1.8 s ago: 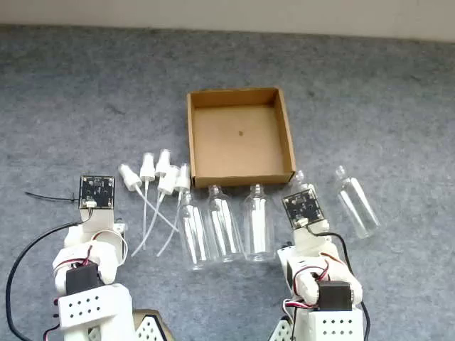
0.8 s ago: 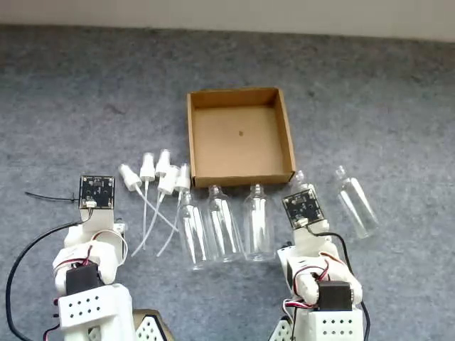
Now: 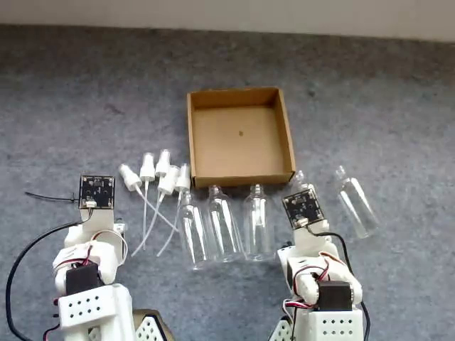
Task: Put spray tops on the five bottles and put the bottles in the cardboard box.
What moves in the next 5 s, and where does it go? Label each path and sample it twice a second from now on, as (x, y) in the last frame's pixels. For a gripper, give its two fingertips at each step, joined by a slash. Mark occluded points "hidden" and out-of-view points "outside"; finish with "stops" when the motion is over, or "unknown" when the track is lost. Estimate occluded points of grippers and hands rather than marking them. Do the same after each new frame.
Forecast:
left gripper: (107, 229)/(112, 229) (107, 229)/(112, 229) (107, 229)/(112, 229) (107, 229)/(112, 229) (107, 229)/(112, 229) (107, 229)/(112, 229) (107, 229)/(112, 229) (107, 229)/(112, 229) (107, 229)/(112, 229) (93, 211)/(100, 211) (81, 185)/(94, 185)
right gripper: (294, 240)/(301, 238) (290, 236)/(302, 233) (313, 218)/(329, 217) (332, 199)/(352, 194) (340, 192)/(365, 182) (341, 194)/(373, 181) (344, 201)/(376, 188) (346, 207)/(379, 194) (347, 198)/(379, 187) (347, 194)/(379, 184) (347, 193)/(379, 184)

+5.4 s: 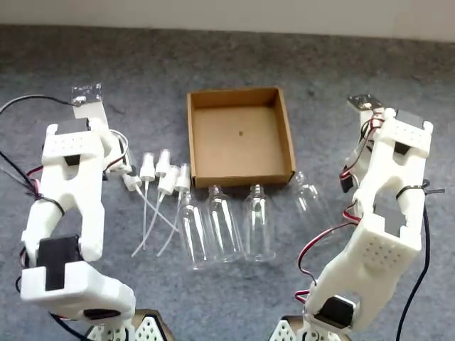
clear plastic bottle: hidden hidden hidden hidden hidden hidden hidden hidden hidden (255, 132) (224, 164)
white spray top with tube: (144, 195) (144, 200) (136, 205) (131, 210) (126, 214) (123, 217) (123, 217) (123, 217) (113, 192) (97, 150) (141, 116)
left gripper: (104, 179)/(135, 175) (109, 187)/(132, 179) (117, 182)/(134, 178) (117, 185)/(134, 182) (118, 187)/(134, 187) (118, 189)/(134, 190) (118, 190)/(134, 190) (118, 190)/(134, 190) (105, 163)/(121, 163) (82, 117)/(100, 117) (130, 72)/(153, 75)
right gripper: (347, 192)/(379, 183) (347, 194)/(379, 185) (346, 199)/(378, 188) (348, 199)/(379, 189) (350, 200)/(381, 189) (346, 198)/(378, 185) (341, 201)/(374, 187) (343, 201)/(372, 192) (306, 174)/(332, 165) (242, 133)/(268, 121) (205, 163)/(232, 142)

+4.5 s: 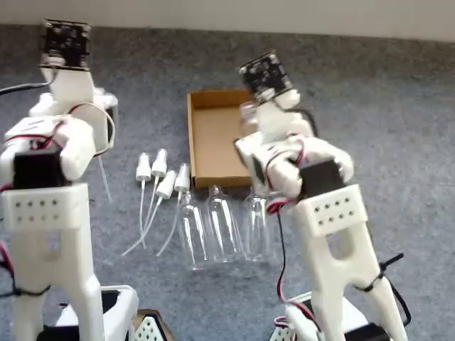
clear plastic bottle: (255, 132) (224, 164) (207, 184) (211, 185) (213, 183) stops
white spray top with tube: (97, 150) (141, 116) (184, 98) (200, 94) (189, 88) (207, 110) (211, 141) (210, 163) stops
left gripper: (82, 117)/(100, 117) (130, 72)/(153, 75) (179, 47)/(205, 54) (196, 43)/(223, 51) (182, 36)/(209, 42) (205, 61)/(229, 69) (206, 102)/(228, 109) (197, 129)/(226, 139) (189, 126)/(227, 141) (189, 120)/(223, 132) (181, 121)/(214, 130)
right gripper: (242, 133)/(268, 121) (205, 163)/(232, 142) (185, 182)/(212, 157) (188, 183)/(216, 159) (191, 180)/(219, 157) stops

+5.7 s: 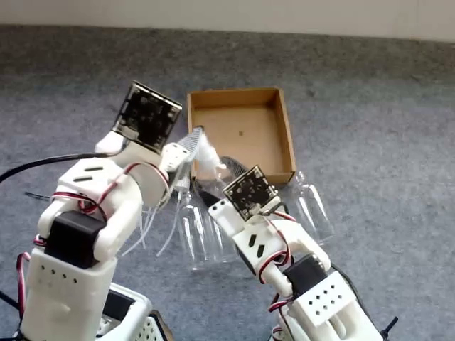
clear plastic bottle: (215, 183) (218, 115) (207, 90) (218, 98) (217, 101) (218, 102) (213, 104) stops
white spray top with tube: (213, 163) (216, 97) (200, 73) (217, 85) (218, 88) (218, 89) (213, 90) stops
left gripper: (169, 122)/(201, 128) (114, 163)/(131, 165) (102, 170)/(122, 170) stops
right gripper: (193, 179)/(223, 157) (194, 104)/(230, 85) (181, 82)/(210, 68) (199, 87)/(229, 79) (200, 91)/(229, 82) (201, 90)/(231, 80) (196, 94)/(225, 82) (195, 85)/(234, 72) (200, 95)/(239, 82) (256, 140)/(289, 130) (295, 192)/(327, 182)

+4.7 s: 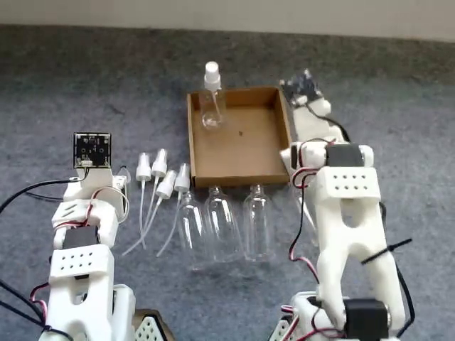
clear plastic bottle: (312, 209) (317, 211) (346, 208) (359, 211) (352, 220) hidden hidden hidden (380, 186) (378, 185) (375, 184)
right gripper: (290, 165)/(321, 156) (298, 195)/(330, 188) (332, 193)/(361, 191) (350, 200)/(376, 198) (346, 217)/(372, 214) (332, 227)/(361, 224) (338, 216)/(369, 211) (347, 202)/(378, 195) (356, 187)/(388, 179) (354, 183)/(384, 172) (350, 181)/(378, 168)

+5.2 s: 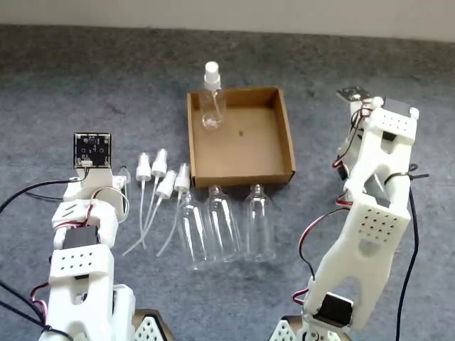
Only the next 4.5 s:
clear plastic bottle: (374, 183) hidden hidden hidden hidden (286, 179) (276, 178) (256, 178) (240, 183) (224, 188)
white spray top with tube: (143, 193) (143, 193) (143, 193) (143, 193) (143, 193) (142, 194) (134, 191) (137, 169) (169, 133) (200, 96)
left gripper: (102, 170)/(122, 170) (102, 170)/(122, 170) (102, 170)/(122, 170) (101, 175)/(123, 175) (114, 165)/(138, 165) (126, 163)/(147, 163) (126, 162)/(143, 163) (132, 135)/(150, 136) (164, 88)/(187, 92) (196, 41)/(225, 48)
right gripper: (348, 180)/(375, 166) (350, 169)/(377, 158) (353, 158)/(378, 149) (339, 134)/(366, 129) (296, 164)/(323, 156) (271, 183)/(297, 172) (262, 181)/(288, 170) (239, 179)/(266, 165) (217, 178)/(246, 163) (196, 178)/(226, 160)

